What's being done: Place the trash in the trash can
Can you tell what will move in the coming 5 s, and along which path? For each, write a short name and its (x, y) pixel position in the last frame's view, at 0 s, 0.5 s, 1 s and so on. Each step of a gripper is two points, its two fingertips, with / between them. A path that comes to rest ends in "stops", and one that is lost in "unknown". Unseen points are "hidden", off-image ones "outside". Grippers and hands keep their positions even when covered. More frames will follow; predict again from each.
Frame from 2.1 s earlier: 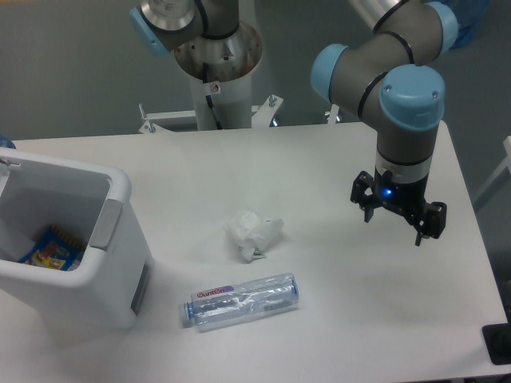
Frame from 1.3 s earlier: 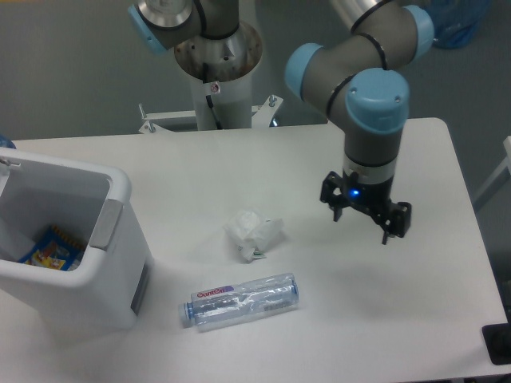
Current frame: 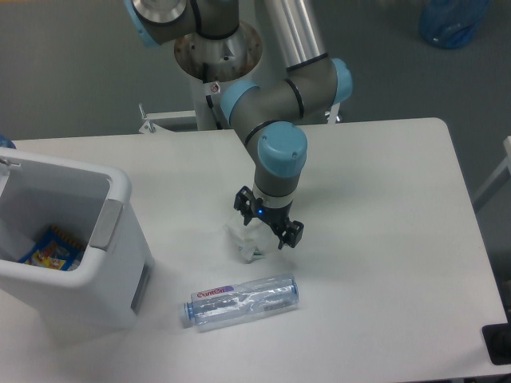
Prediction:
crumpled white tissue: (253, 234) (250, 239) (259, 231) (226, 219) (144, 203) (61, 187) (44, 214) (67, 243) (77, 247) stops
gripper: (281, 246)/(248, 223) (265, 238)/(265, 238) (273, 232)/(273, 232) (288, 235)/(288, 235) (232, 223)/(232, 223) (103, 185)/(103, 185) (68, 210)/(25, 175) (70, 218)/(20, 177) (234, 282)/(180, 254) (275, 312)/(233, 286) (240, 323)/(206, 292)

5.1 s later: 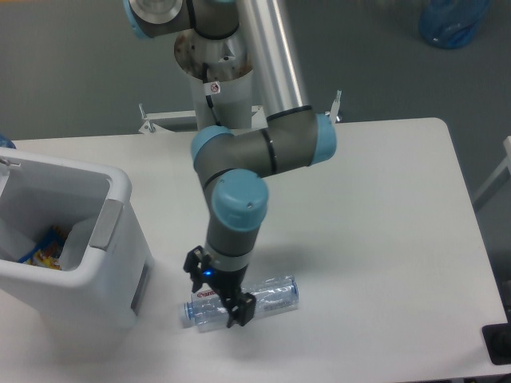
clear plastic bottle: (241, 301) (241, 301) (241, 303) (238, 300) (235, 299) (235, 304) (232, 304) (213, 295) (147, 267) (61, 227) (27, 214)
gripper: (232, 324)/(200, 292) (213, 323)/(185, 289) (224, 328)/(196, 296) (222, 327)/(200, 302) (222, 333)/(202, 313) (222, 341)/(205, 326) (218, 337)/(201, 323) (218, 318)/(195, 304) (148, 286)/(120, 265) (52, 239)/(25, 208) outside

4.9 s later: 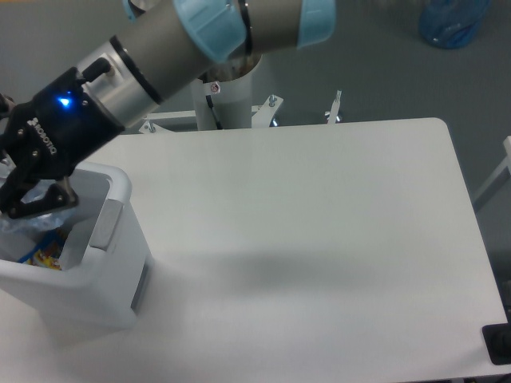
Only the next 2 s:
clear plastic bottle: (24, 207) (38, 238) (34, 256) stops
gripper: outside outside (104, 259)/(54, 202) (295, 278)/(247, 240) (387, 273)/(332, 253)

